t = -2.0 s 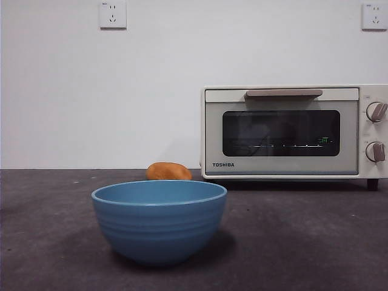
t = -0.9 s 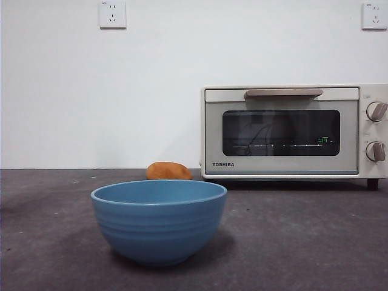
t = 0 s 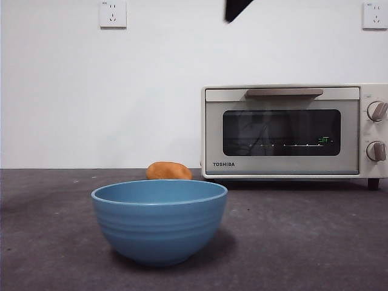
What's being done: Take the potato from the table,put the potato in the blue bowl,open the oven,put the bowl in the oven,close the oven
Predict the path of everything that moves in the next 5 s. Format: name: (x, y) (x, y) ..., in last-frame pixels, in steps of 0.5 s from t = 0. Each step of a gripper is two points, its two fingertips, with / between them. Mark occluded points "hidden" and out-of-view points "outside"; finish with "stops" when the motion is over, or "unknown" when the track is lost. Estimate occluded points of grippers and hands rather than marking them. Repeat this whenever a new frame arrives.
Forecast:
orange-brown potato: (169, 173) (169, 173) (169, 173) (169, 173) (176, 173) (184, 173) (174, 123) (165, 65) hidden hidden (191, 127)
right gripper: (227, 22)/(230, 22) (150, 84)/(153, 83) (127, 111)/(144, 102) (138, 157)/(160, 139) (146, 185)/(172, 162) (158, 191)/(182, 171) (147, 135)/(178, 123) (137, 74)/(172, 65) outside outside (138, 121)/(202, 137)

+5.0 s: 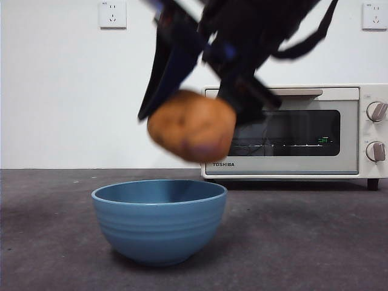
orange-brown potato: (192, 126) (168, 152) (158, 205) stops
oven door with glass window: (281, 131) (281, 131) (281, 131) (281, 131) (281, 131) (281, 131) (281, 131) (282, 131) (287, 132) (293, 142) (296, 149)
left gripper: outside outside outside (11, 15)/(14, 12) (133, 54)/(136, 50) (231, 47)/(233, 44) (270, 82)/(272, 79) (263, 90)/(266, 87) (282, 99)/(285, 96) (296, 125)/(300, 122) (285, 142)/(290, 139)
right gripper: (139, 119)/(203, 136) (114, 146)/(179, 153) (99, 121)/(177, 153) (181, 32)/(240, 54) outside outside outside outside outside outside outside

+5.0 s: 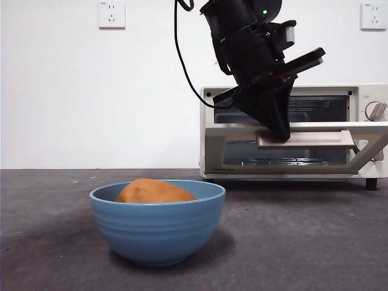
orange-brown potato: (158, 205) (158, 205) (158, 205) (158, 205) (158, 205) (158, 205) (158, 205) (158, 205) (158, 205) (163, 203) (190, 169)
blue bowl: (159, 221) (159, 221) (159, 221) (159, 221) (159, 221) (159, 221) (159, 221) (159, 221) (159, 221) (163, 220) (189, 184)
oven door with glass window: (296, 148) (300, 181) stops
left gripper: (285, 142)/(289, 139) (297, 142)/(300, 138) (284, 121)/(289, 118) (270, 35)/(275, 32) outside outside outside outside outside outside outside
right gripper: outside outside outside outside outside outside outside (224, 50)/(272, 75) (204, 118)/(252, 134) (209, 182)/(234, 188) (237, 176)/(243, 176)

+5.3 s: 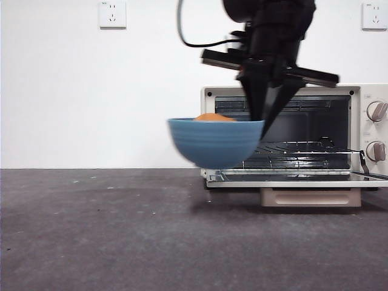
orange-brown potato: (216, 129) (280, 115) (308, 116) (308, 123) (305, 125) stops
blue bowl: (216, 142) (281, 125) (307, 125) (307, 131) stops
left gripper: outside outside outside outside outside outside (79, 36)/(86, 30) (177, 98)/(182, 92) (204, 158)/(207, 154) (210, 179)/(213, 175) (206, 192)/(209, 189)
right gripper: (256, 139)/(261, 139) (315, 124)/(318, 125) (336, 128)/(339, 129) (331, 132)/(341, 135) (324, 125)/(346, 133) (330, 89)/(354, 96) (343, 15)/(369, 22) outside outside outside outside

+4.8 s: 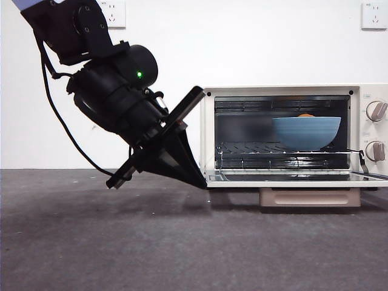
blue bowl: (306, 133) (306, 133) (306, 133) (306, 133) (307, 132) (305, 128) (299, 126) (294, 128) stops
oven door with glass window: (300, 181) (300, 181) (300, 181) (300, 181) (301, 179) (299, 166) (289, 143) (281, 131) stops
left gripper: (204, 189)/(207, 185) (209, 197)/(212, 194) (212, 199)/(215, 196) (210, 203)/(213, 200) (213, 200)/(216, 197) (216, 183)/(219, 180) (225, 144)/(227, 141) (228, 115)/(230, 112) (230, 109)/(232, 106) (213, 91)/(216, 87) (179, 63)/(182, 59)

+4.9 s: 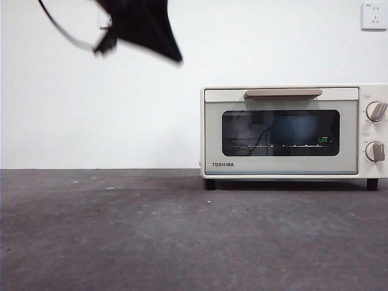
right gripper: outside outside outside outside outside outside (339, 45)/(342, 46) (324, 32)/(327, 33) (325, 32)/(329, 33) (338, 25)/(341, 26) outside

